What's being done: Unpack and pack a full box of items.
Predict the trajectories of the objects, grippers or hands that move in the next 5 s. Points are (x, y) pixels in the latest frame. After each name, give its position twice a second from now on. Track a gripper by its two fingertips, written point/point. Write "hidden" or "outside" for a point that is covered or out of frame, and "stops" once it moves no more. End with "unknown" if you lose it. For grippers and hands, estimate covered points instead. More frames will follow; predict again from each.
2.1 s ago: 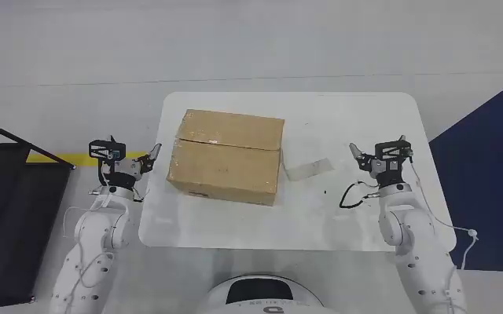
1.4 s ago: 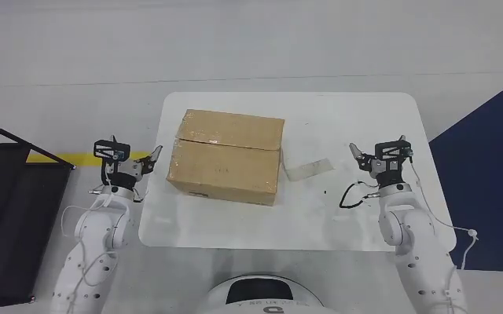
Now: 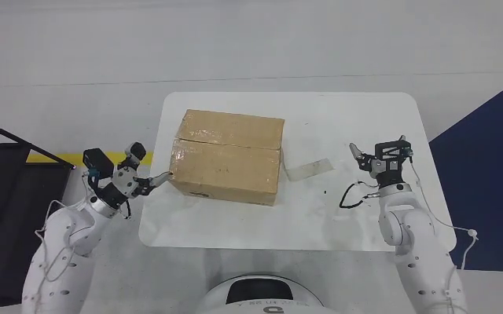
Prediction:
cardboard box: (226, 157) (226, 157) (226, 157) (226, 162) (226, 167) (226, 167) (226, 167) (226, 167) (226, 166) (228, 159) (228, 158)
robot's left gripper: (138, 143)/(171, 174) (125, 130)/(173, 144) (136, 128)/(179, 149) (139, 146)/(172, 183) (119, 144)/(157, 172) (115, 141)/(155, 166) stops
robot's right gripper: (348, 144)/(399, 136) (348, 144)/(399, 136) (348, 144)/(399, 136) (348, 144)/(399, 136) (348, 144)/(399, 136) (315, 148)/(360, 131) (275, 168)/(308, 131) (272, 158)/(307, 125) (277, 127)/(323, 99) (277, 103)/(319, 81) (255, 100)/(298, 76)

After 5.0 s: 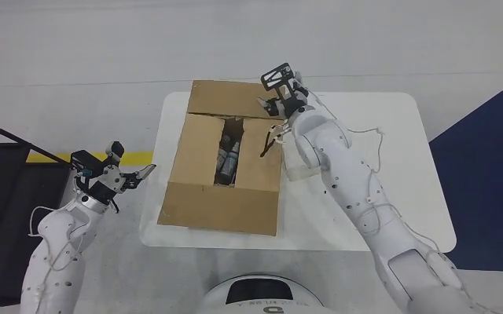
robot's left gripper: (115, 141)/(155, 166) (115, 141)/(155, 166) (115, 141)/(155, 166) (111, 141)/(152, 164) (64, 149)/(110, 161) (88, 133)/(137, 157) (165, 119)/(203, 163) (196, 122)/(223, 163) (219, 120)/(242, 160) (239, 112)/(265, 155) (266, 113)/(286, 158)
robot's right gripper: (255, 100)/(298, 76) (221, 140)/(246, 97) (222, 155)/(232, 111) (189, 134)/(206, 86) (167, 158)/(170, 110) (169, 128)/(187, 79) (267, 137)/(313, 107) (276, 154)/(316, 129) (284, 152)/(326, 129) (286, 160)/(323, 139) (316, 163)/(357, 151)

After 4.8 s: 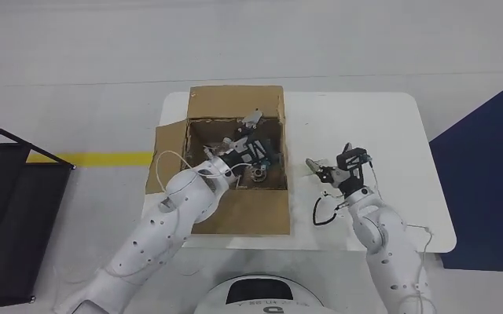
robot's left gripper: (255, 107)/(282, 152) (273, 115)/(292, 159) (199, 88)/(241, 127) (106, 109)/(162, 129) stops
robot's right gripper: (304, 160)/(343, 144) (334, 168)/(379, 162) (352, 141)/(404, 135) (283, 122)/(330, 94) (239, 137)/(270, 102) (232, 136)/(262, 101) (229, 181)/(242, 137) (244, 181)/(254, 140) (258, 181)/(265, 140) (267, 169)/(273, 142) (271, 156)/(274, 142)

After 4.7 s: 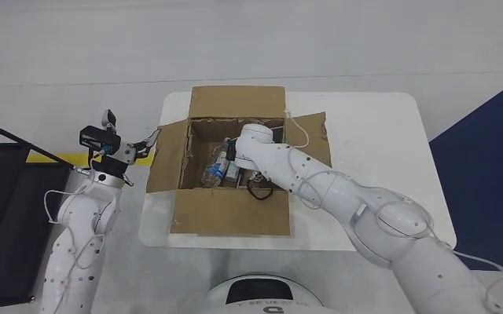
robot's right gripper: (269, 164)/(274, 145) (269, 151)/(271, 139) (270, 161)/(274, 142) (271, 148)/(274, 137) (272, 147)/(275, 136) (267, 135)/(267, 134) (266, 138)/(267, 138) (252, 159)/(258, 141) (247, 153)/(255, 132) (246, 156)/(255, 134) (244, 154)/(251, 135)

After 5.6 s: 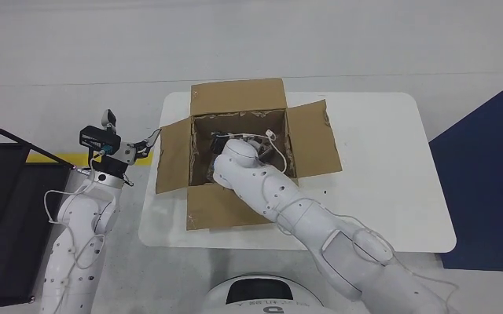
dark hollow cylinder: (267, 154) (273, 157) hidden hidden hidden hidden (337, 131) (366, 158) (372, 168) (376, 168) (378, 173)
robot's right gripper: (254, 154)/(261, 141) (267, 158)/(275, 145) (272, 155)/(279, 143) (275, 142)/(275, 141) (259, 141)/(260, 141) (259, 136)/(259, 135) (329, 120)/(330, 120) (390, 164)/(391, 164) (383, 165)/(383, 165) (383, 165)/(384, 165) (390, 173)/(390, 173)

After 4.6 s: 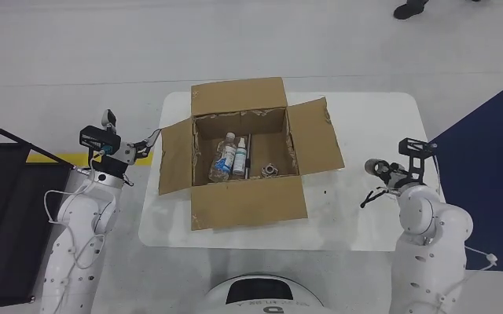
robot's right gripper: (387, 167)/(388, 167) (388, 173)/(389, 173) (384, 172)/(384, 172) (377, 172)/(392, 176) (382, 170)/(405, 175) (372, 170)/(412, 177) (287, 140)/(326, 126) (258, 147)/(297, 128) (241, 156)/(278, 135) (235, 157)/(265, 146) (247, 160)/(265, 156)

